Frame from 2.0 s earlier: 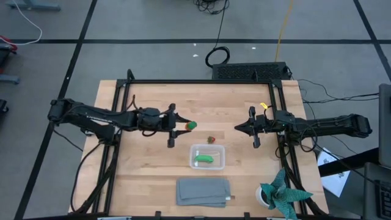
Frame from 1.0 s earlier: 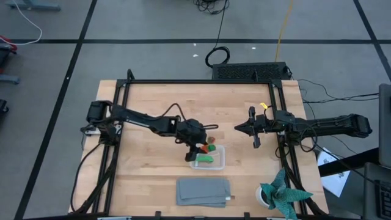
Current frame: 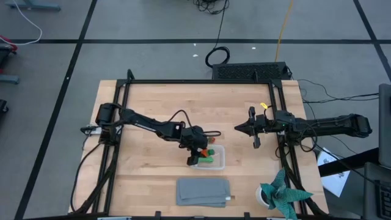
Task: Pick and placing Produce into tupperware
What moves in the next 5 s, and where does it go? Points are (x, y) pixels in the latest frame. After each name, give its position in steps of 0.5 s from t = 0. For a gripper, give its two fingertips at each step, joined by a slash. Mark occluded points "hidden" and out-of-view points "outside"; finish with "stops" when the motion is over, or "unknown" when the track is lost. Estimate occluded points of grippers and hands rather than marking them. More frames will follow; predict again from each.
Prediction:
robot's left gripper: (206, 151)/(205, 157) (205, 150)/(204, 156) (203, 149)/(202, 156) (203, 149)/(202, 156) (203, 152)/(201, 158) (203, 151)/(201, 158) (203, 150)/(201, 156) (203, 149)/(201, 157) (205, 147)/(201, 156) (198, 139)/(198, 140) (195, 131)/(195, 131)

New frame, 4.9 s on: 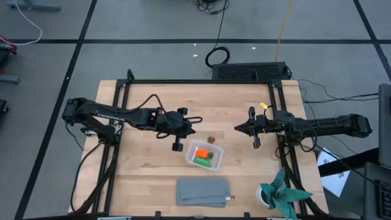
green toy cucumber: (202, 161) (202, 161) (202, 161) (203, 163) (204, 165) (205, 168) stops
robot's left gripper: (195, 132)/(195, 132) (196, 134)/(196, 134) (198, 133)/(198, 133) (198, 135)/(198, 135) (197, 139)/(197, 139) (196, 146)/(196, 146) (195, 147)/(195, 147) (195, 136)/(195, 137) (187, 122)/(187, 122) (171, 120)/(171, 120) (156, 111)/(156, 111)

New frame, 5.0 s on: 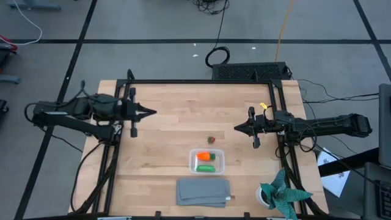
robot's left gripper: (156, 111)/(156, 111) (152, 117)/(152, 117) (153, 121)/(153, 121) (155, 122)/(155, 122) (158, 123)/(158, 123) (159, 126)/(159, 126) stops
robot's right gripper: (234, 128)/(234, 128) (234, 128)/(234, 128) (234, 128)/(234, 128) (234, 128)/(234, 128) (234, 128)/(234, 128) (234, 128)/(234, 128) (234, 126)/(234, 126) (228, 120)/(228, 120) (216, 122)/(216, 122) (211, 123)/(211, 123) (214, 126)/(214, 126)

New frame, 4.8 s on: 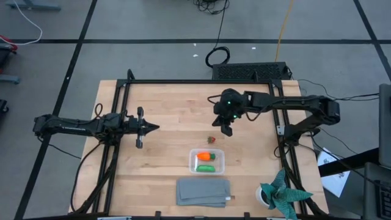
robot's right gripper: (212, 125)/(212, 125) (213, 128)/(213, 128) (212, 130)/(212, 129) (212, 134)/(211, 129) (212, 138)/(210, 129) (210, 137)/(208, 126) (211, 139)/(209, 129) (212, 141)/(210, 130) (211, 143)/(208, 133) stops

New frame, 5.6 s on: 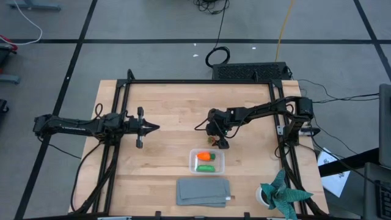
red toy strawberry: (211, 140) (211, 140) (210, 140) (209, 139) (208, 138) (210, 141) (214, 158) stops
robot's right gripper: (211, 146)/(209, 136) (211, 145)/(208, 135) (211, 146)/(209, 138) (211, 144)/(209, 139) (208, 142)/(207, 137) (210, 144)/(209, 139) (215, 162)/(212, 156) stops

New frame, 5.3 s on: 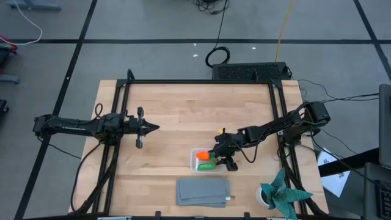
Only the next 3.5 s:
robot's right gripper: (215, 164)/(214, 159) (216, 165)/(214, 160) (216, 166)/(213, 160) (214, 165)/(211, 159) (215, 143)/(215, 142) (233, 124)/(233, 124) (248, 118)/(248, 118) (250, 119)/(250, 119)

